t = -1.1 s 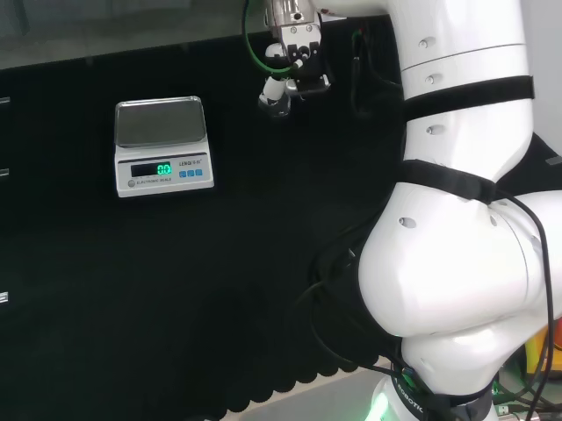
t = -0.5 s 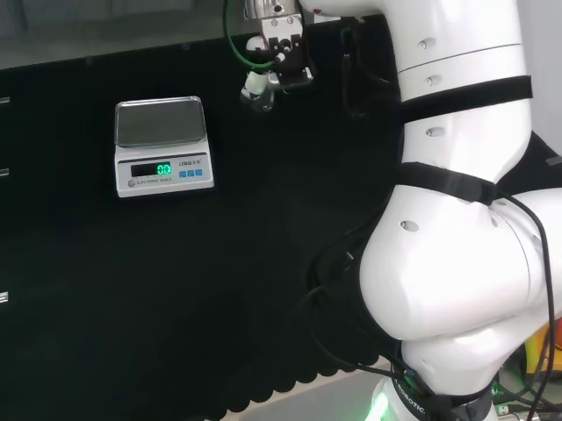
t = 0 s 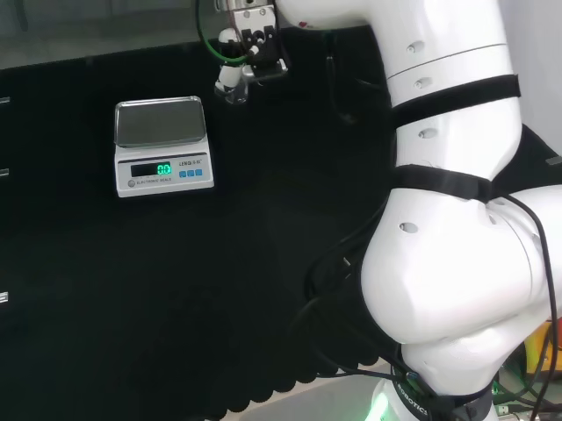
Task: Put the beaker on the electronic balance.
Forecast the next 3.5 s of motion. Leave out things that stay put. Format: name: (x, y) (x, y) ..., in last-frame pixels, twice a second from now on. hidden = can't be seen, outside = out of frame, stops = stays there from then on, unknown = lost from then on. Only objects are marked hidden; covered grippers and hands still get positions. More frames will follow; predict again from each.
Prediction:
small clear glass beaker: (234, 89) (212, 87) (197, 89) (183, 88) (173, 79) (172, 85) (174, 117) (174, 122)
robot's hand: (223, 84) (200, 82) (184, 84) (169, 83) (157, 68) (156, 77) (160, 116) (160, 125)

